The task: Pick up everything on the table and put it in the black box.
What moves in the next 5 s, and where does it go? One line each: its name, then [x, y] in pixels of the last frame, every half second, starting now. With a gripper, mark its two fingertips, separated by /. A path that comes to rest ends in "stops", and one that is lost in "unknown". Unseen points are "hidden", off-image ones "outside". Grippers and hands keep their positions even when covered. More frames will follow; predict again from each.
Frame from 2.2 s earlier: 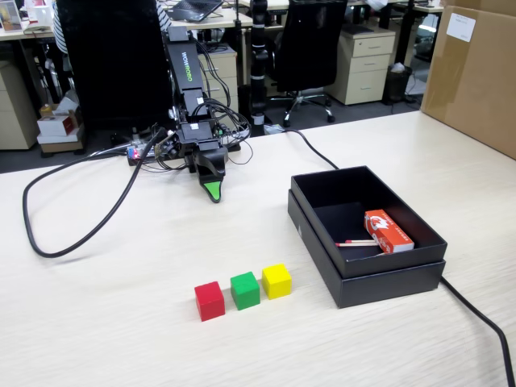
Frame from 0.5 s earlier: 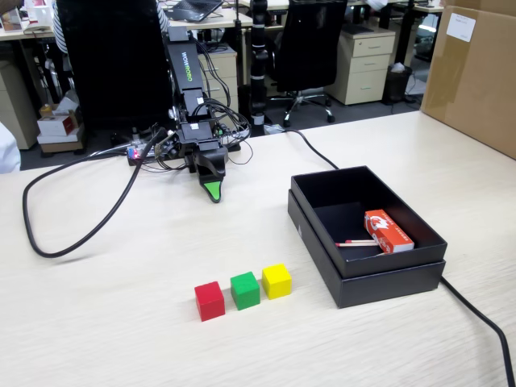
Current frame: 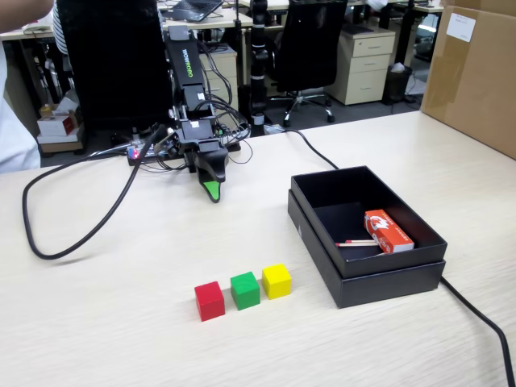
red cube: [210, 301] [210, 301] [210, 301] [210, 301] [211, 274] [222, 209] [336, 189] [337, 223] stops
black robot gripper: [216, 202]/[220, 182] [211, 197]/[216, 193] [202, 237]/[204, 248] [205, 279]/[207, 299] [209, 266]/[211, 287] [219, 207]/[223, 223] [329, 185]/[347, 198] [329, 214]/[348, 225] [317, 176]/[343, 171] [248, 210]/[261, 214] [241, 268]/[248, 286]

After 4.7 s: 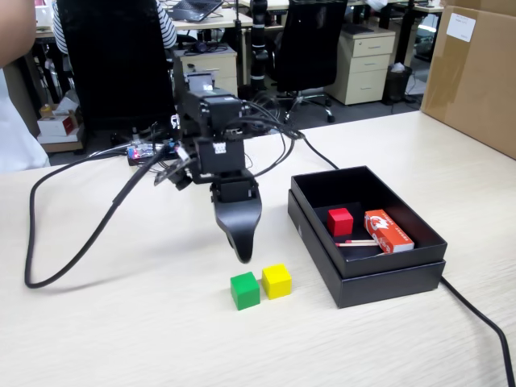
green cube: [245, 290] [245, 290] [239, 273] [304, 202] [342, 174] [344, 199] [352, 205] stops
yellow cube: [277, 281] [277, 281] [277, 281] [277, 281] [277, 281] [277, 281] [277, 281] [277, 281] [277, 281] [276, 273] [281, 264]
black robot gripper: [239, 250]/[245, 263] [243, 280]/[249, 301] [237, 269]/[240, 289] [299, 201]/[312, 216] [334, 172]/[353, 185] [329, 195]/[353, 208] [314, 195]/[345, 200] [289, 200]/[315, 206] [269, 246]/[290, 263] [262, 267]/[273, 285] [261, 272]/[270, 289]

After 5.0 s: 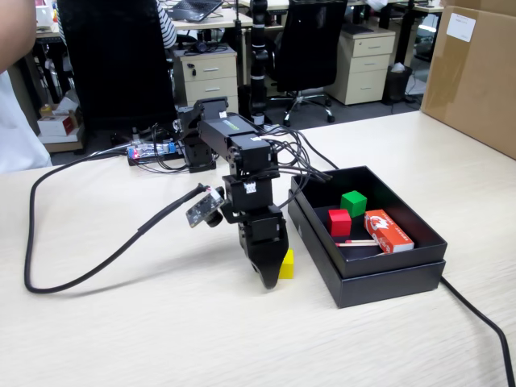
yellow cube: [281, 264] [289, 264] [290, 264] [288, 239] [316, 190] [345, 171] [343, 196] [352, 213] stops
black robot gripper: [261, 272]/[270, 289] [281, 254]/[305, 270] [282, 257]/[303, 276] [279, 239]/[291, 256] [305, 195]/[320, 206] [334, 173]/[355, 182] [332, 195]/[352, 206] [309, 183]/[339, 188] [264, 138]/[286, 123] [228, 174]/[233, 160] [214, 197]/[214, 178]

